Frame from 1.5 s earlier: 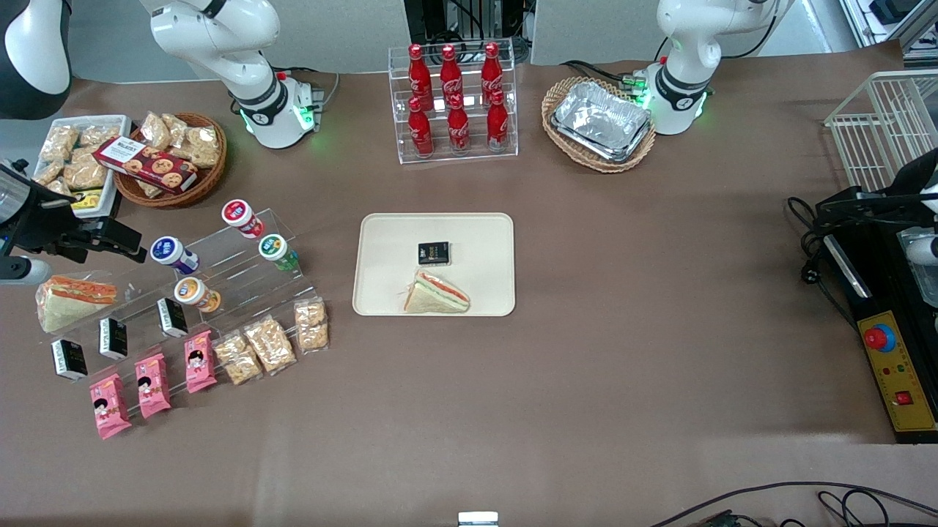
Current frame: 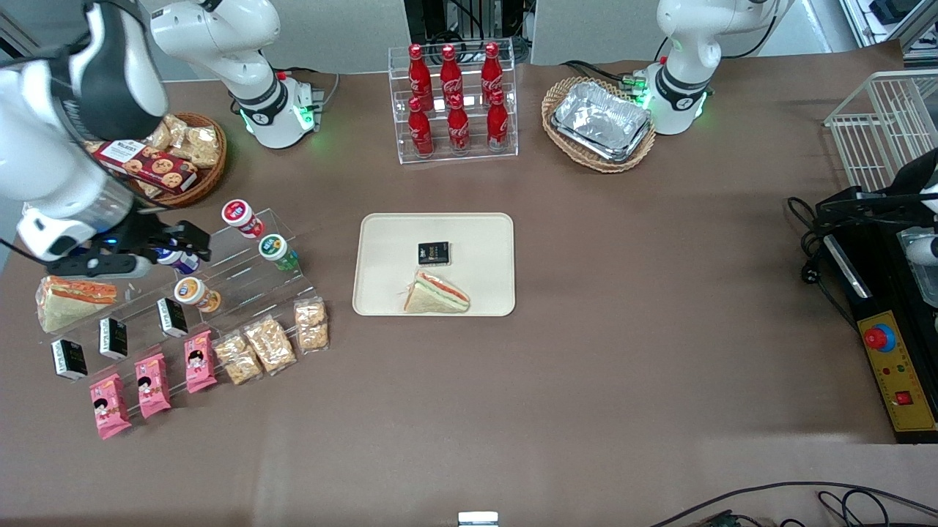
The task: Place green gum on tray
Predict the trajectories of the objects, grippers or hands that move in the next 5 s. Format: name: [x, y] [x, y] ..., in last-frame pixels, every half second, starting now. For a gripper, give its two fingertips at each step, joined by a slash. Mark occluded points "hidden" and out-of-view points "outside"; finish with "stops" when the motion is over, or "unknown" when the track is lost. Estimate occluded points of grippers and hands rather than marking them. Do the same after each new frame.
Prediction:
green gum bottle: [278, 252] [278, 252] [278, 252] [278, 252] [278, 252] [278, 252] [262, 247] [266, 225] [304, 210] [339, 210] [372, 222]
gripper: [160, 259]/[208, 257] [216, 254]/[260, 251] [239, 257]/[281, 251] [253, 253]/[293, 246] [261, 249]/[298, 242] [268, 251]/[293, 246] [250, 249]/[276, 244] [224, 214]/[254, 210] [266, 190]/[297, 190] [330, 212]/[358, 216] [362, 214]/[385, 218]

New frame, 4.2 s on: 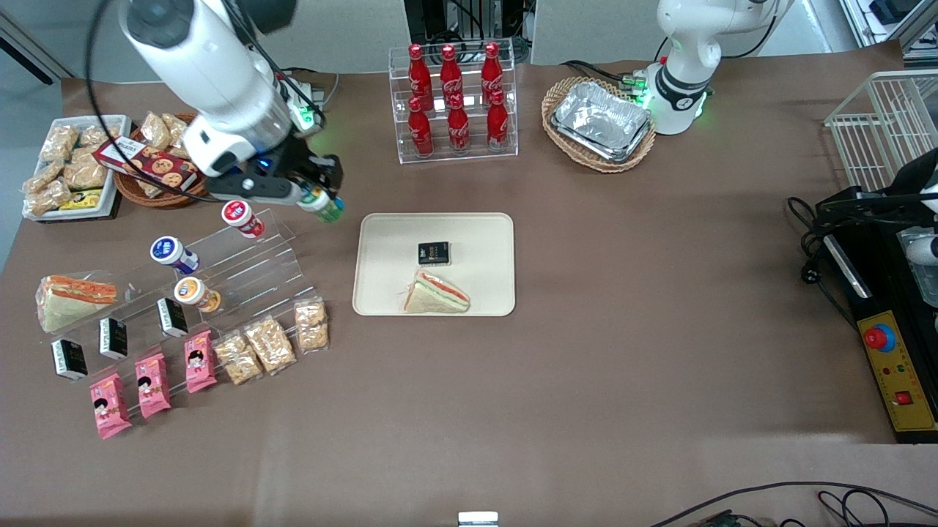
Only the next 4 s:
green gum bottle: [321, 203] [354, 215] [375, 222] [379, 222] stops
gripper: [305, 193]/[335, 195] [351, 216]/[376, 220] [361, 219]/[383, 223] [373, 219]/[395, 223] [375, 219]/[398, 222] [367, 218]/[402, 224] [359, 203]/[397, 211] [330, 163]/[377, 172] [255, 190]/[308, 191]

